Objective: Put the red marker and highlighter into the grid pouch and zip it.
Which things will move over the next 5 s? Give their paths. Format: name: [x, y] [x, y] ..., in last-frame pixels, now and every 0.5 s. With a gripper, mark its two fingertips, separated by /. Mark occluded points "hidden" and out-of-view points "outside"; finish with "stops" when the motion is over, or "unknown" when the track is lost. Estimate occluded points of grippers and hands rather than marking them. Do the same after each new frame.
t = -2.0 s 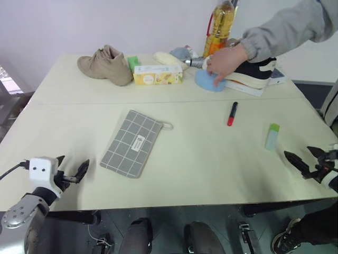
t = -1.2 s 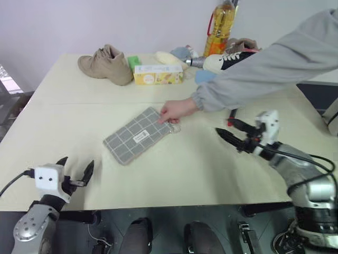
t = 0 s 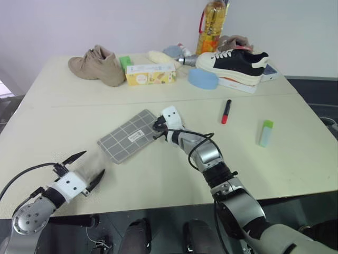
grey grid pouch: [132, 136] [130, 137] [135, 134] [142, 129] [149, 126] [159, 121] [168, 117] [160, 120] [159, 121] [159, 120] [161, 116]
red and black marker: [226, 112] [225, 112] [225, 112] [225, 112] [227, 112] [228, 112] [229, 113] [230, 113] [230, 113] [222, 104] [207, 109]
left gripper: [87, 151]/[105, 169] [119, 137]/[118, 157] [126, 141]/[125, 148] [130, 138]/[130, 143] [137, 134]/[138, 139] [148, 128]/[148, 133] [158, 122]/[159, 127] [152, 127]/[154, 131] [152, 131]/[154, 135] [151, 128]/[153, 132] [150, 125]/[152, 129]
right gripper: [153, 126]/[155, 124] [152, 129]/[154, 126] [159, 128]/[166, 121] [169, 127]/[182, 114] [167, 129]/[179, 118] [162, 133]/[169, 126] [157, 138]/[159, 135] [194, 125]/[204, 117] [216, 119]/[227, 106] [219, 110]/[225, 104] [210, 115]/[214, 110]

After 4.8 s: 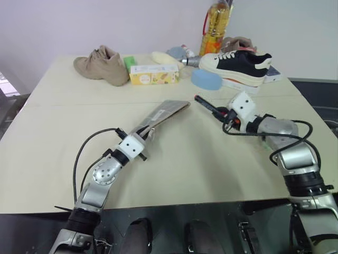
grey grid pouch: [160, 117] [163, 115] [165, 115] [167, 118] [169, 121] [171, 124] [172, 126] [174, 124] [175, 125] [181, 129] [185, 125]
red and black marker: [209, 106] [203, 114] [203, 115] [202, 119] hidden hidden hidden hidden hidden hidden hidden
green-capped highlighter: hidden hidden hidden [269, 135] [269, 135] [269, 135] [269, 135] [245, 126] [215, 126] [207, 131] hidden
left gripper: [149, 125]/[151, 130] [151, 124]/[153, 129] [152, 124]/[153, 128] [154, 127]/[156, 131] [158, 130]/[159, 134] [161, 132]/[162, 137] [165, 135]/[165, 140] [165, 132]/[165, 137] [165, 130]/[166, 135] [169, 134]/[169, 139] [170, 132]/[171, 136]
right gripper: [212, 112]/[217, 107] [207, 119]/[211, 114] [206, 121]/[210, 115] [205, 124]/[209, 118] [216, 127]/[222, 120] [238, 130]/[246, 119] [259, 132]/[271, 119] [242, 130]/[249, 120] [217, 133]/[222, 125] [211, 137]/[214, 127] [206, 136]/[212, 121]

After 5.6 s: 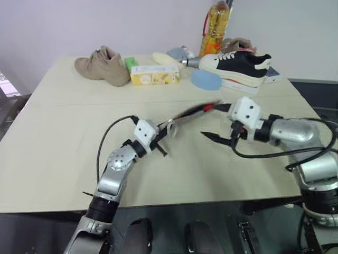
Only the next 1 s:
grey grid pouch: [189, 115] [189, 109] [183, 110]
red and black marker: [198, 110] [199, 103] [193, 102]
left gripper: [169, 124]/[171, 128] [170, 119]/[173, 122] [168, 118]/[171, 121]
right gripper: [200, 132]/[212, 107] [191, 126]/[197, 115] [199, 110]/[201, 108]

